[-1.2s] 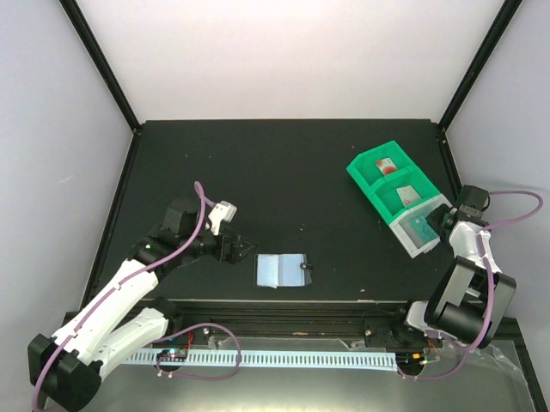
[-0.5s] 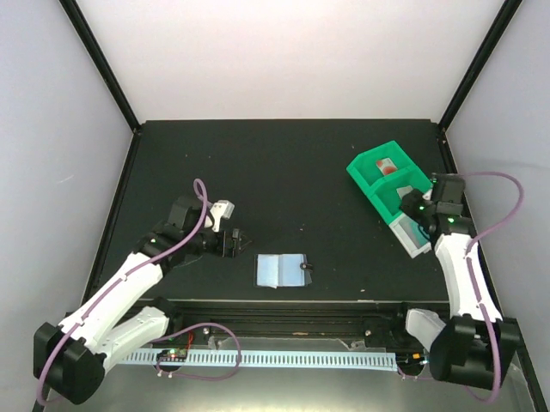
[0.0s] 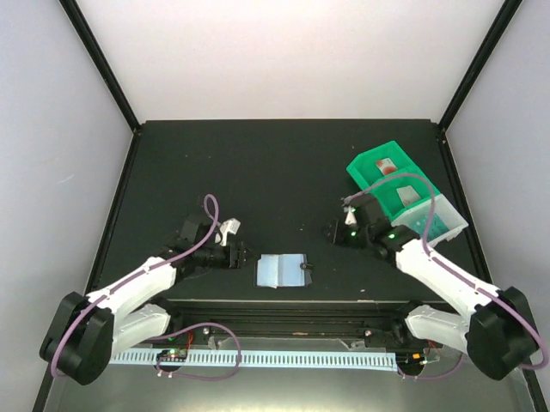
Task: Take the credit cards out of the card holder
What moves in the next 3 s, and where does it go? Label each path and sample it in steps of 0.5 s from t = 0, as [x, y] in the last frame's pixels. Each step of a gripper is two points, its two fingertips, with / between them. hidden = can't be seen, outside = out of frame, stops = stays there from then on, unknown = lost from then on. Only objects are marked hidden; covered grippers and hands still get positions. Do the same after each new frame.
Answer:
robot's left gripper: [247, 258]/[260, 256] [254, 264]/[265, 261] [260, 267]/[265, 266] [269, 264]/[269, 264] [262, 263]/[267, 262] [233, 225]/[257, 228] [207, 206]/[233, 216]
robot's right gripper: [322, 230]/[333, 232] [296, 261]/[305, 261] [296, 263]/[301, 263] [297, 263]/[300, 263] [299, 260]/[306, 260] [302, 226]/[330, 224] [330, 206]/[360, 204]

